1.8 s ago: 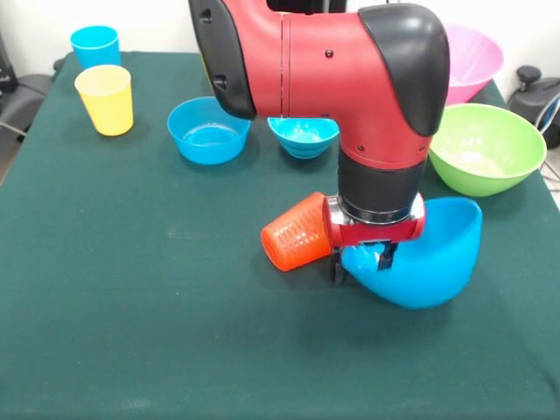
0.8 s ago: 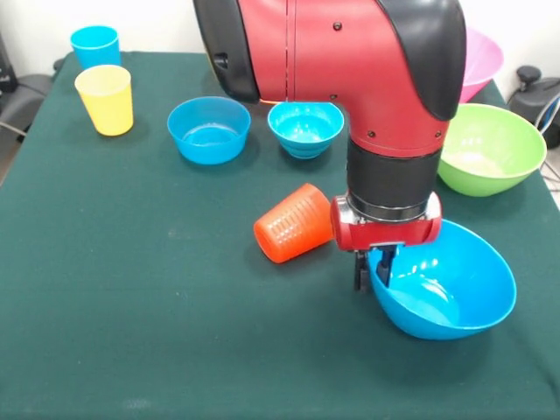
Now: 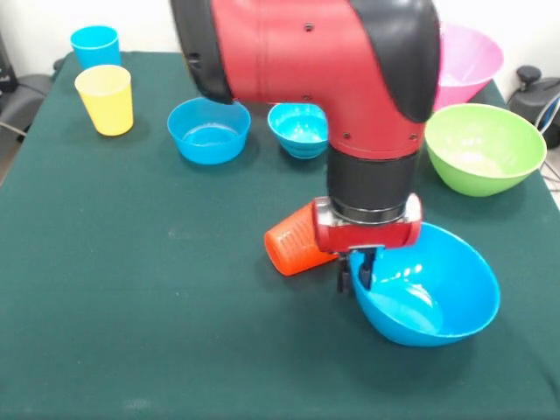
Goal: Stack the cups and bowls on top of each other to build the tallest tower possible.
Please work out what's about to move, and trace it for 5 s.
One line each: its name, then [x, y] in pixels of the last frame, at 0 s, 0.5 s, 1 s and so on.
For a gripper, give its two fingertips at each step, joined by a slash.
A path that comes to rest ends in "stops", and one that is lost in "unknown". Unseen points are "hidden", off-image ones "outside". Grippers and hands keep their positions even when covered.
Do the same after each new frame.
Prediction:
large blue bowl: [424, 284] [330, 313] [287, 319] [271, 319] [271, 319] [273, 320] [282, 315] [289, 308] stops
orange cup: [306, 236] [311, 236] [309, 232] [307, 230] [307, 230] [307, 230] [307, 229] [305, 224] [300, 218] [301, 219] [306, 228]
gripper: [360, 292]/[356, 292] [270, 323]/[267, 323] [223, 332]/[220, 332] [222, 340]/[206, 342] [232, 339]/[195, 342] [232, 338]/[194, 341] [261, 284]/[223, 289] [298, 227]/[261, 233] [353, 182]/[316, 187] [345, 183]/[308, 187] [336, 184]/[299, 188]

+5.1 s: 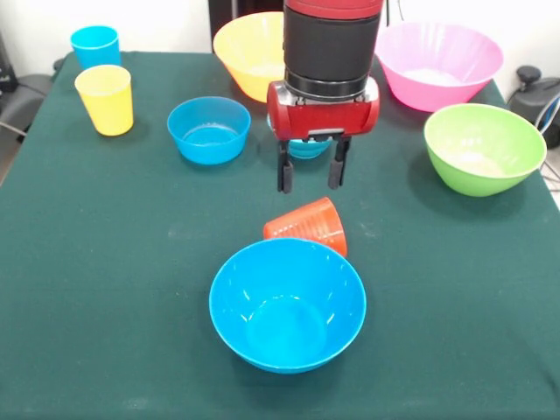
large blue bowl: [288, 305] [288, 305] [288, 305] [288, 305] [288, 305] [288, 305] [295, 298] [289, 298] [284, 304] [275, 316] [275, 316]
orange cup: [307, 230] [308, 233] [308, 232] [308, 232] [308, 232] [308, 232] [304, 222] [301, 218] [303, 222] [306, 233] [307, 239]
gripper: [334, 186]/[297, 189] [327, 195]/[292, 197] [336, 189]/[304, 190] [339, 182]/[306, 181] [335, 205]/[299, 203] [303, 235]/[266, 232] [283, 240]/[248, 237] [290, 241]/[255, 238] [301, 241]/[266, 238] [302, 224]/[265, 221] [301, 195]/[262, 191]

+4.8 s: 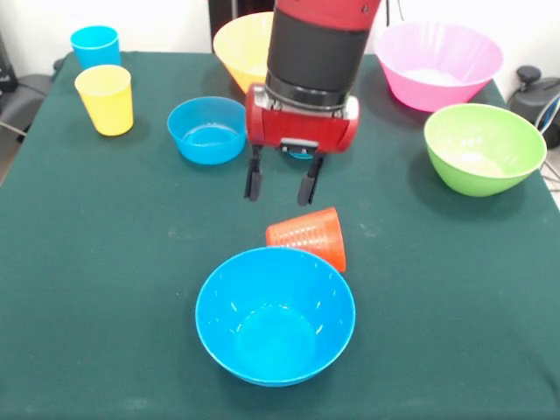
orange cup: [307, 239] [307, 239] [306, 236] [306, 233] [306, 231] [309, 230] [313, 229] [314, 227] [312, 226] [310, 227] [306, 230]
gripper: [302, 203]/[263, 199] [315, 186]/[276, 181] [358, 181]/[321, 177] [346, 193]/[309, 188] [300, 224]/[264, 219] [304, 232]/[269, 227] [322, 230]/[288, 225] [326, 226]/[292, 222] [325, 222]/[292, 218] [322, 223]/[288, 218] [316, 236]/[282, 231]

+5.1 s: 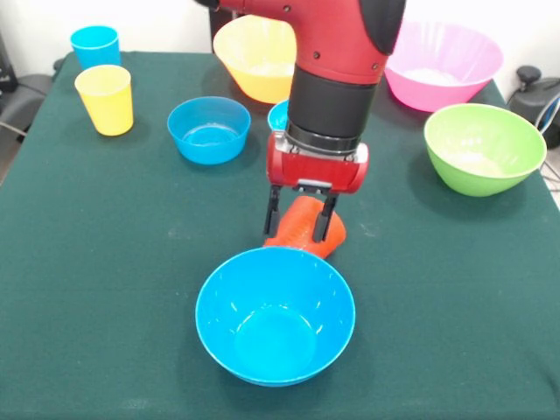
orange cup: [304, 231] [299, 225] [302, 216] [305, 202] [295, 196] [282, 185] [270, 178] [266, 175] [272, 178] [276, 181] [277, 181]
gripper: [316, 242]/[280, 238] [306, 257]/[272, 253] [307, 258]/[274, 255] [291, 257]/[291, 257] [291, 257]/[291, 257] [308, 258]/[276, 255] [309, 258]/[277, 255] [315, 214]/[282, 210] [324, 154]/[291, 150] [327, 111]/[297, 109] [314, 123]/[286, 122]

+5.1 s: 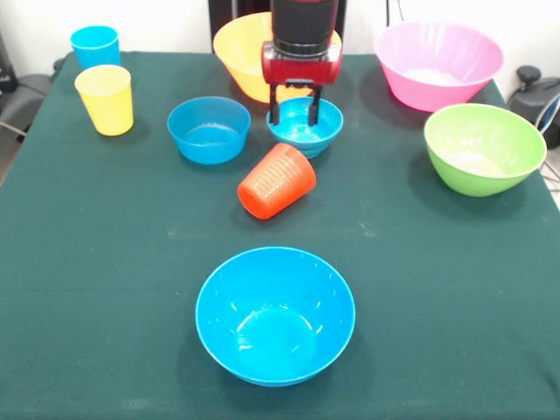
small ridged turquoise bowl: [304, 127] [291, 119] [291, 119] [294, 119] [302, 121] [311, 115] [314, 109] stops
gripper: [311, 125]/[283, 124] [306, 127]/[280, 127] [307, 129]/[280, 128] [309, 126]/[283, 126] [314, 119]/[288, 119] [328, 120]/[302, 120] [330, 119]/[304, 120] [337, 100]/[310, 100] [349, 79]/[321, 80] [359, 79]/[331, 81] [368, 83]/[341, 86]

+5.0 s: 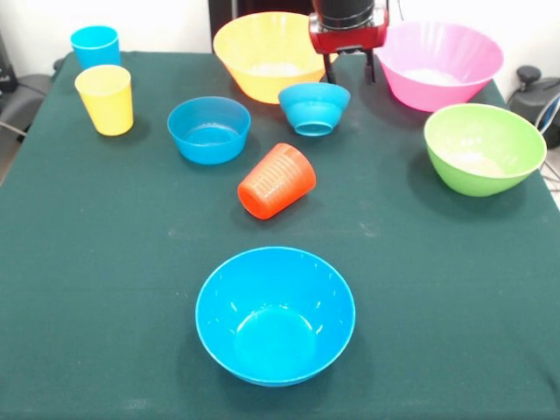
gripper: [369, 83]/[341, 86] [374, 84]/[346, 87] [381, 83]/[353, 87] [420, 92]/[388, 97] [436, 107]/[402, 111] [439, 169]/[402, 173] [428, 184]/[394, 185] [460, 168]/[426, 168] [453, 172]/[418, 171] [434, 180]/[398, 179] [405, 189]/[367, 186]

